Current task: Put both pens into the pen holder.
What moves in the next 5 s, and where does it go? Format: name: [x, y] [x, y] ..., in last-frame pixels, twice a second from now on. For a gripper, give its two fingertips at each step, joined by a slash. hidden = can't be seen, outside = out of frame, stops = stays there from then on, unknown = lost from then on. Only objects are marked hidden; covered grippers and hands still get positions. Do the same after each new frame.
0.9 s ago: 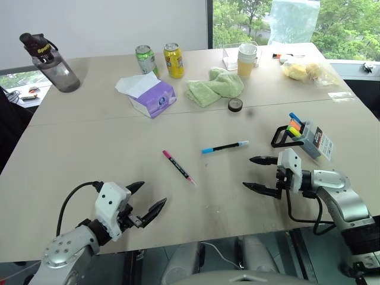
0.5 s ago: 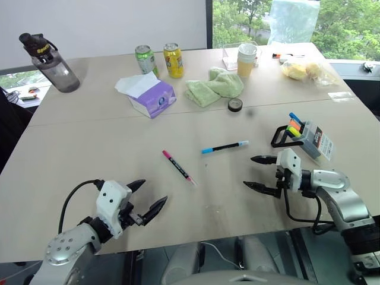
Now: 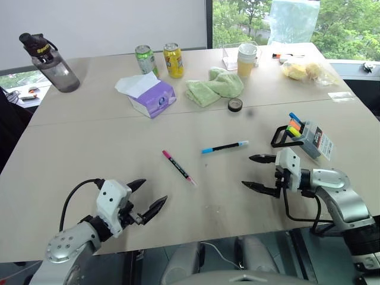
black pen with blue cap: [225, 147] [225, 147] [225, 147] [220, 147] [220, 139] [244, 107] [265, 93] [273, 102] [286, 112] [301, 127] [306, 130]
left gripper: [147, 179]/[168, 195] [142, 162]/[160, 185] [140, 162]/[157, 186] [142, 159]/[159, 183] [142, 162]/[157, 187] [155, 147]/[169, 173] [177, 136]/[189, 164] [189, 141]/[199, 170] [190, 144]/[199, 172] [187, 143]/[197, 171] [142, 153]/[156, 178]
right gripper: [248, 157]/[241, 182] [226, 137]/[220, 163] [211, 140]/[207, 156] [216, 142]/[213, 157] [213, 135]/[211, 141] [236, 102]/[235, 105] [258, 86]/[257, 89] [265, 94]/[264, 97] [277, 104]/[276, 107] [286, 94]/[273, 108] [218, 117]/[206, 139]

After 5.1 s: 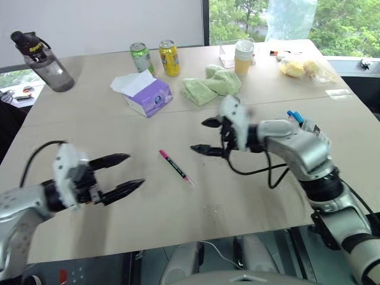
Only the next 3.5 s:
black pen with pink cap: [178, 168] [178, 168] [175, 168] [205, 134] [244, 98] [273, 95] [286, 111] [300, 127]
left gripper: [131, 156]/[145, 180] [112, 181]/[132, 202] [110, 191]/[131, 211] [136, 168]/[155, 189] [168, 140]/[185, 161] [185, 124]/[200, 147] [187, 130]/[200, 153] [188, 135]/[200, 160]
right gripper: [201, 123]/[190, 147] [166, 157]/[153, 173] [168, 162]/[164, 166] [198, 128]/[195, 132] [236, 89]/[234, 92] [263, 82]/[260, 86] [277, 88]/[268, 96] [290, 93]/[275, 106]

